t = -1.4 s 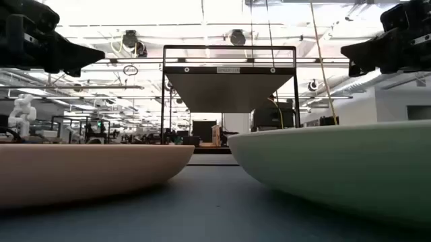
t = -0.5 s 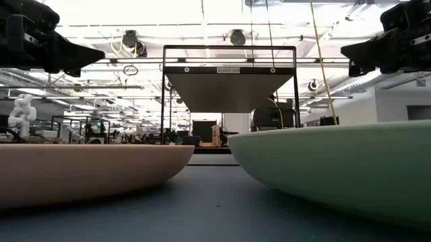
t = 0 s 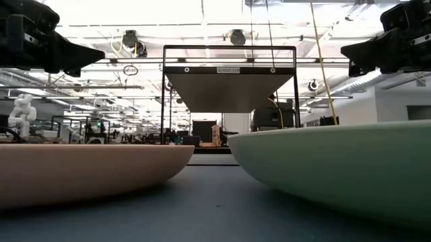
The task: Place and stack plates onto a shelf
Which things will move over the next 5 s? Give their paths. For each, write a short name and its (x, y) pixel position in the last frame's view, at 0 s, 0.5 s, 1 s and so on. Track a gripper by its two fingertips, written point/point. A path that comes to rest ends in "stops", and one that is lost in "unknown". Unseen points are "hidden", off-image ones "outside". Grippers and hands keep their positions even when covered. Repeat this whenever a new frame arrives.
robot's left gripper: (103, 55)/(103, 55) (103, 55)/(103, 55) (103, 55)/(103, 55) (103, 55)/(103, 55) (103, 55)/(103, 55) (103, 55)/(103, 55) (103, 55)/(103, 55) (104, 55)/(103, 55) (104, 54)/(103, 54) (101, 20)/(101, 20) outside
robot's right gripper: (342, 55)/(342, 55) (342, 55)/(342, 55) (342, 55)/(342, 55) (341, 50)/(341, 50) (335, 47)/(335, 47) (325, 25)/(325, 25) outside outside outside outside (304, 10)/(304, 10)

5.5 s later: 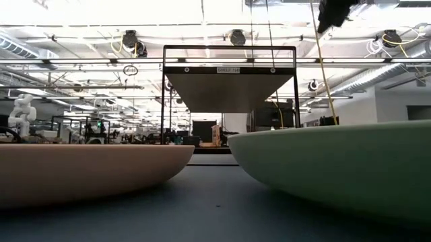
pink plate: hidden hidden hidden hidden hidden hidden (376, 122) (370, 86) (364, 41) (337, 9) (291, 4)
robot's right gripper: (317, 32)/(317, 32) (340, 91)/(340, 91) (340, 111)/(334, 113) (341, 128)/(331, 130) (350, 148)/(341, 148) (351, 148)/(350, 148) (345, 118)/(345, 118) (350, 83)/(350, 83) (347, 52)/(347, 52) (344, 28)/(344, 28) (338, 9)/(338, 9)

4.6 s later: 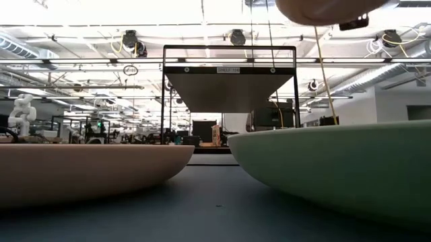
pink plate: (331, 3) (281, 5) (231, 7) (206, 42) hidden hidden hidden hidden hidden hidden hidden
robot's right gripper: (343, 21)/(343, 21) (328, 8)/(328, 8) (256, 13)/(256, 13) (234, 57)/(234, 57) (243, 80)/(243, 80) (244, 94)/(244, 94) (251, 97)/(251, 97) (255, 100)/(257, 100) (248, 96)/(253, 99) (259, 84)/(265, 87) (261, 73)/(262, 74)

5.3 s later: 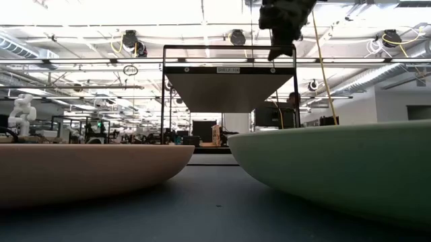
off-white plate: hidden hidden hidden hidden hidden hidden hidden hidden (127, 111) (141, 86) (166, 44)
robot's left gripper: outside (145, 3)/(145, 3) (149, 22)/(149, 22) (133, 73)/(134, 73) (128, 103)/(136, 102) (124, 134)/(133, 134) (123, 147)/(131, 148) (131, 151)/(133, 152) (146, 122)/(146, 122) (145, 76)/(145, 76) (161, 31)/(161, 31)
robot's right gripper: (270, 60)/(270, 60) (259, 84)/(259, 84) (255, 85)/(255, 85) (267, 49)/(267, 49) (269, 32)/(269, 32) (268, 29)/(268, 29) (268, 29)/(268, 29) (268, 29)/(268, 29) (269, 27)/(269, 27) (274, 21)/(274, 21) (276, 22)/(276, 22)

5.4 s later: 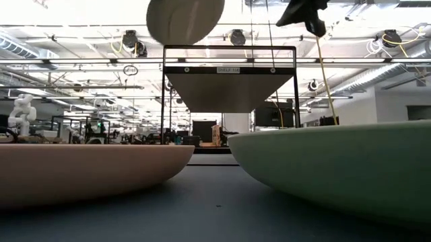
off-white plate: (185, 11) (204, 10) (222, 10) (224, 30) (225, 49) (226, 62) (226, 70) stops
robot's left gripper: outside outside outside (190, 20)/(189, 20) (201, 41)/(199, 41) (200, 45)/(198, 44) (205, 48)/(195, 46) (191, 14)/(187, 4) (173, 20)/(174, 12) (172, 26)/(174, 18) (169, 33)/(173, 25)
robot's right gripper: (278, 25)/(278, 25) (282, 27)/(282, 27) (282, 19)/(282, 19) (282, 15)/(282, 15) (282, 15)/(282, 15) (282, 15)/(282, 15) (300, 47)/(300, 47) (315, 99)/(321, 101) (320, 125)/(331, 127) (318, 139)/(325, 139) (325, 148)/(328, 147)

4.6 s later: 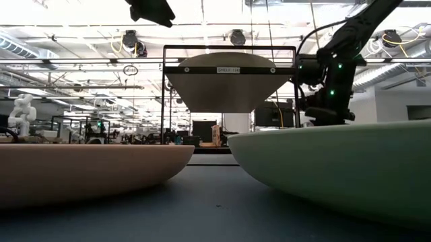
purple plate: hidden hidden hidden (317, 103) (298, 87) (267, 61) (235, 35) (221, 30) (220, 39) (219, 49) (220, 59)
robot's left gripper: (172, 27)/(174, 19) (166, 37)/(170, 30) (162, 42)/(166, 35) (151, 50)/(156, 45) (144, 57)/(149, 53) (128, 84)/(134, 79) (111, 102)/(117, 98) (110, 104)/(115, 100) (115, 103)/(120, 99) stops
robot's right gripper: (320, 143)/(327, 142) (325, 148)/(327, 147) (326, 131)/(326, 131) (314, 98)/(314, 98) (303, 60)/(303, 60) (263, 2)/(263, 2) outside (239, 12)/(239, 12) (247, 21)/(247, 21) (249, 39)/(248, 39) (254, 42)/(250, 42)

